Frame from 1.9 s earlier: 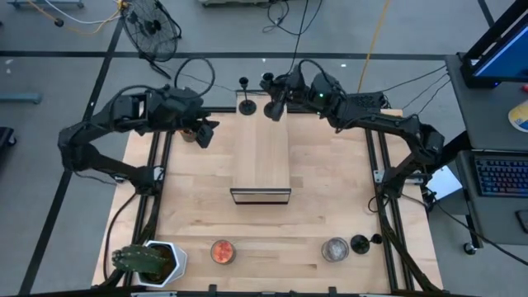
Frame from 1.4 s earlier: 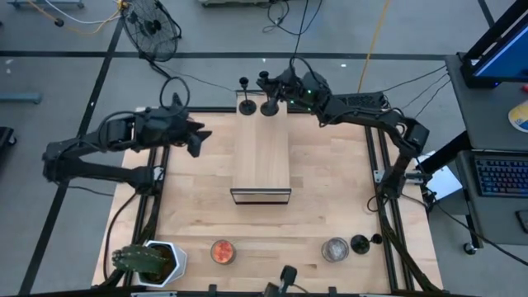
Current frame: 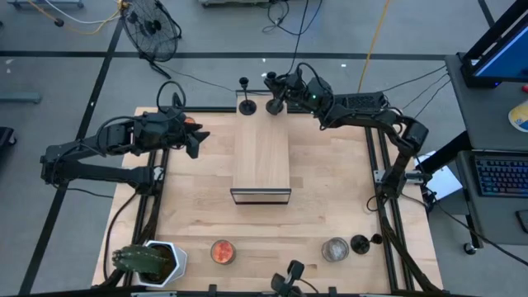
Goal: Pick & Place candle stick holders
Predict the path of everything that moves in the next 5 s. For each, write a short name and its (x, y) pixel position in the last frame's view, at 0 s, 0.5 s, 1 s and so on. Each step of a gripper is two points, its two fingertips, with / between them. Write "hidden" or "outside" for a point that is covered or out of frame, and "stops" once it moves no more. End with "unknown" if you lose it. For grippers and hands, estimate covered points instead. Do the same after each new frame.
robot's left gripper: (203, 125)/(210, 132) (203, 125)/(210, 132) (203, 125)/(210, 132) (204, 126)/(210, 134) (204, 126)/(210, 134) (207, 134)/(214, 141) (207, 149)/(211, 157) (208, 159)/(210, 168) (208, 159)/(210, 167) (210, 166)/(208, 176) (211, 169)/(210, 179)
robot's right gripper: (264, 80)/(264, 80) (263, 82)/(263, 81) (262, 84)/(263, 82) (260, 87)/(265, 81) (262, 87)/(270, 75) (284, 101)/(291, 88) (311, 137)/(315, 123) (337, 155)/(343, 147) (339, 154)/(344, 146) (342, 175)/(342, 164) (355, 197)/(354, 185)

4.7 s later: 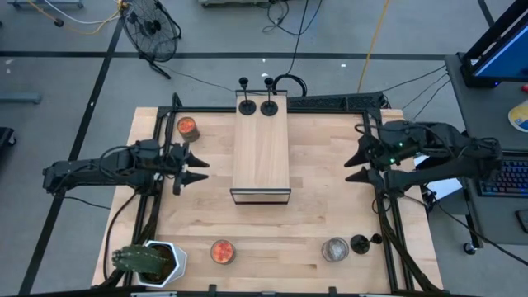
black candlestick holder: (366, 243) (366, 243) (366, 243) (366, 243) (366, 243) (366, 243) (366, 243) (366, 243) (366, 243) (367, 243) (369, 232)
robot's right gripper: (345, 181)/(345, 168) (362, 207)/(361, 195) (374, 220)/(379, 208) (381, 238)/(387, 225) (378, 236)/(385, 222) (378, 233)/(385, 220) (376, 238)/(384, 225) (376, 247)/(380, 233) (375, 247)/(380, 233) (377, 239)/(380, 232) (378, 230)/(378, 230)

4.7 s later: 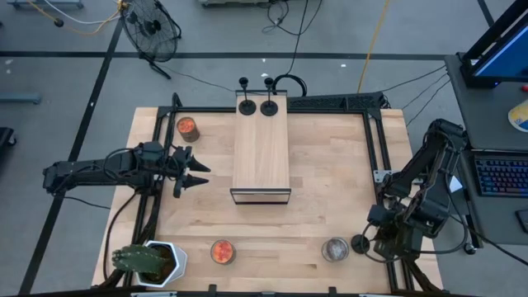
black candlestick holder: (367, 243) (370, 224) (356, 203) (320, 170) (284, 137) (270, 123) (271, 122) (272, 124) (272, 122) stops
robot's right gripper: (378, 235)/(379, 233) (379, 220)/(379, 220) (369, 200)/(369, 199) (332, 173)/(332, 173) (297, 127)/(298, 127) (283, 116)/(283, 115) (282, 118)/(282, 118) (283, 120)/(284, 119) (280, 117)/(281, 116) (277, 115)/(278, 113) (273, 114)/(273, 114)

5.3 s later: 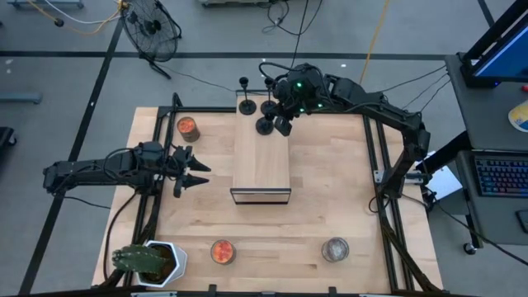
robot's left gripper: (211, 171)/(209, 181) (211, 171)/(209, 181) (211, 171)/(209, 181) (211, 171)/(209, 181) (211, 171)/(209, 181) (211, 171)/(209, 180) (212, 167)/(209, 174) (213, 173)/(208, 179) (199, 168)/(204, 172) (190, 133)/(198, 137) (188, 132)/(199, 135)
robot's right gripper: (270, 112)/(270, 112) (268, 112)/(268, 112) (265, 111)/(265, 110) (263, 107)/(263, 107) (268, 108)/(269, 108) (301, 143)/(301, 143) (319, 160)/(319, 160) (326, 167)/(326, 167) stops

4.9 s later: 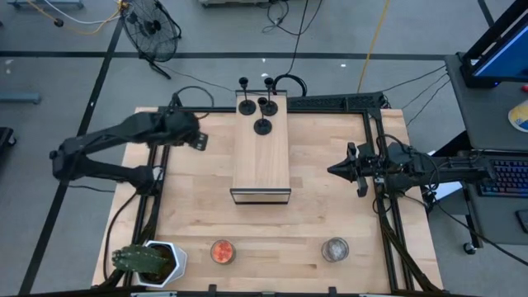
orange candle in glass jar: hidden hidden (188, 130) (188, 130) (188, 131) (185, 136) (189, 144) (204, 150) (225, 160) (248, 171) (249, 171)
robot's left gripper: (188, 133)/(199, 136) (185, 128)/(196, 132) (192, 128)/(202, 131) (189, 129)/(199, 132) (194, 134)/(196, 135) (193, 142)/(193, 142) (195, 144)/(195, 144) (205, 152)/(205, 152) (232, 161)/(232, 161) (246, 173)/(246, 173) (249, 176)/(249, 176)
robot's right gripper: (327, 169)/(327, 169) (327, 168)/(327, 168) (327, 168)/(327, 168) (327, 168)/(327, 168) (327, 168)/(327, 168) (327, 168)/(327, 168) (326, 165)/(326, 165) (304, 175)/(304, 171) (286, 176)/(285, 161) (265, 182)/(263, 159) (245, 182)/(245, 159)

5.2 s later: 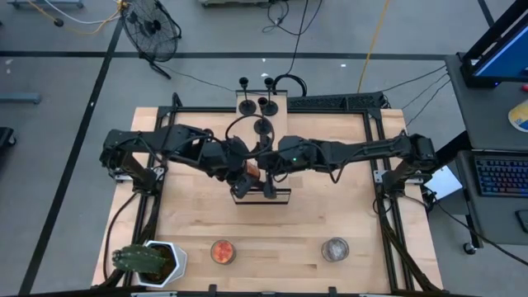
orange candle in glass jar: (250, 172) (254, 171) (255, 168) (253, 166) (250, 163) (256, 155) (266, 149) (266, 148) (270, 148) (276, 148) (276, 151)
robot's left gripper: (248, 176)/(248, 176) (252, 177)/(252, 177) (257, 178)/(257, 178) (255, 178)/(256, 179) (251, 172)/(255, 178) (232, 156)/(237, 162) (223, 157)/(227, 161) (218, 160)/(222, 163) stops
robot's right gripper: (241, 181)/(241, 158) (242, 181)/(242, 159) (243, 182)/(244, 161) (243, 182)/(243, 161) (245, 180)/(247, 160) (248, 167)/(253, 146) (266, 159)/(273, 139) (258, 159)/(267, 142) (260, 156)/(269, 141) stops

